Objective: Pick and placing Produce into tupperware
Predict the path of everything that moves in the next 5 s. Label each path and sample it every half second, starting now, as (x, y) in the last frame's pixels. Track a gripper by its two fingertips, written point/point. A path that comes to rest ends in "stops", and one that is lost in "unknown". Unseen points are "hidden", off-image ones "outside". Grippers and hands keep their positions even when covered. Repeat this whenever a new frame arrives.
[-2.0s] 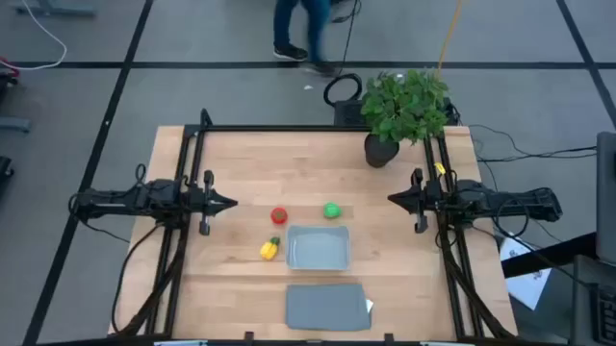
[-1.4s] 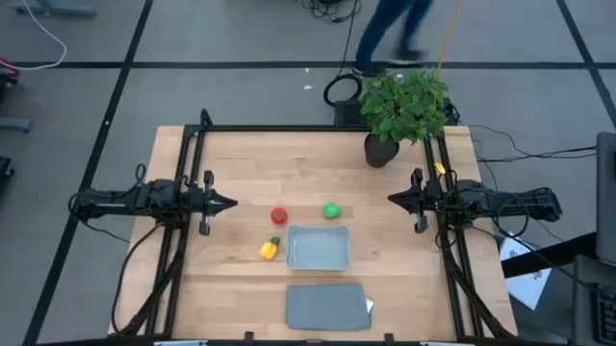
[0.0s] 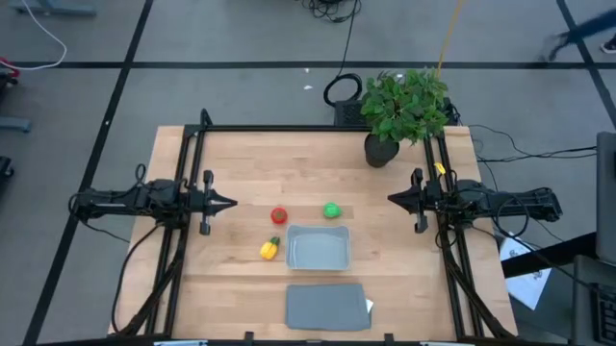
robot's left gripper: (238, 203)/(238, 204) (237, 200)/(237, 201) (233, 195)/(233, 197) (231, 192)/(231, 194) (229, 176)/(230, 177) (229, 176)/(230, 177) (229, 176)/(230, 177) (230, 176)/(230, 178) stops
robot's right gripper: (388, 198)/(388, 198) (388, 198)/(388, 198) (388, 197)/(388, 197) (388, 196)/(388, 196) (376, 198)/(376, 198) (357, 198)/(357, 198) (339, 204)/(339, 204) (326, 194)/(326, 194) (322, 190)/(322, 190) (330, 190)/(329, 188) (336, 197)/(326, 183)

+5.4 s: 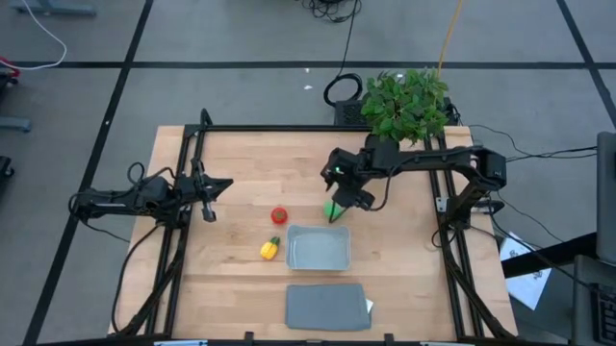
green toy vegetable: (332, 210) (332, 210) (332, 210) (332, 210) (332, 210) (332, 210) (331, 210) (330, 210) (330, 204) (329, 196) (326, 204)
robot's right gripper: (342, 204)/(328, 191) (340, 207)/(325, 194) (338, 211)/(323, 197) (336, 215)/(322, 199) (334, 218)/(322, 201) (336, 222)/(324, 206) (335, 221)/(325, 209) (334, 220)/(326, 209) (331, 213)/(324, 201) (331, 205)/(325, 192) (329, 212)/(322, 200)

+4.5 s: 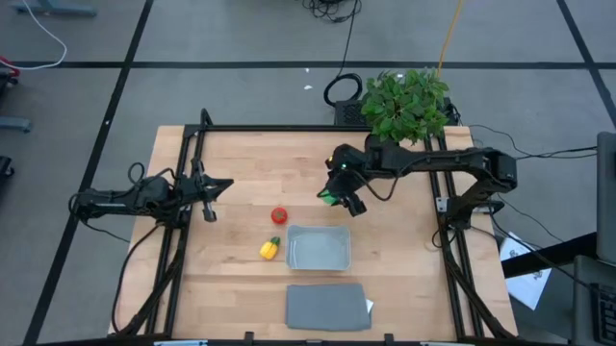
green toy vegetable: (329, 196) (326, 204) (325, 220) hidden hidden hidden hidden hidden hidden hidden hidden
robot's right gripper: (331, 205)/(325, 192) (329, 212)/(322, 200) (324, 227)/(316, 215) (326, 239)/(317, 228) (328, 243)/(317, 233) (328, 243)/(318, 233) (332, 250)/(323, 239) stops

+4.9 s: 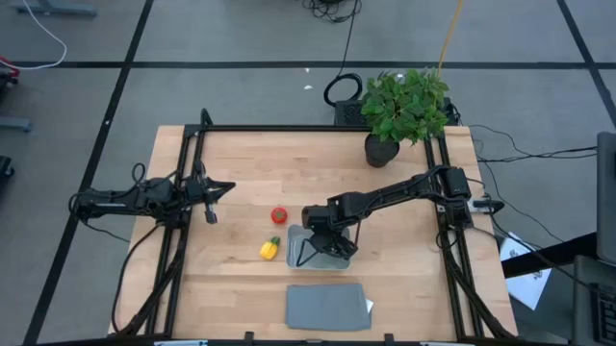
robot's right gripper: (329, 251)/(319, 241) (330, 252)/(319, 239) (327, 248)/(317, 233) (314, 236)/(307, 225) (302, 228)/(302, 228) (313, 177)/(313, 177) (354, 181)/(354, 181) (368, 189)/(368, 189) (373, 186)/(373, 186) stops

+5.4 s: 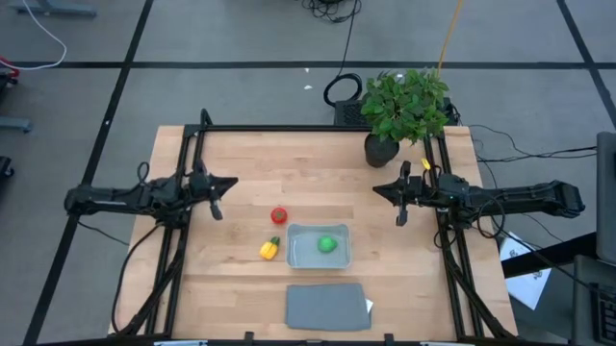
robot's left gripper: (238, 179)/(239, 180) (248, 177)/(249, 178) (261, 172)/(262, 173) (273, 176)/(273, 177) (272, 187)/(272, 189) (276, 198)/(276, 199) (282, 202)/(281, 204) (284, 201)/(280, 218) (282, 203)/(277, 225) stops

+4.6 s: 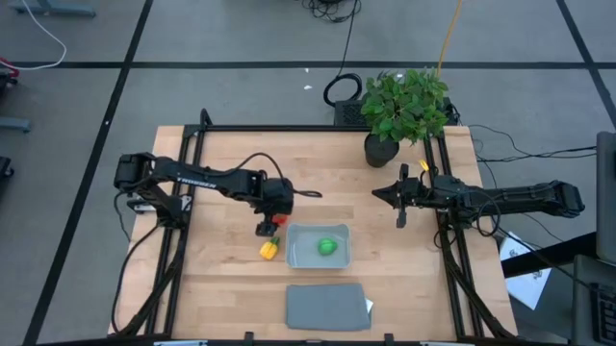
red toy tomato: (279, 215) (279, 215) (279, 215) (279, 215) (278, 214) (275, 210) (274, 202) (277, 199) (281, 196) (291, 201) (304, 215)
robot's left gripper: (284, 204)/(280, 226) (283, 203)/(279, 224) (283, 207)/(279, 227) (282, 208)/(278, 228) (281, 210)/(278, 224) (279, 205)/(276, 220) (278, 196)/(275, 211) (282, 192)/(279, 207) (289, 188)/(284, 204) (299, 191)/(295, 208) (308, 211)/(302, 227)

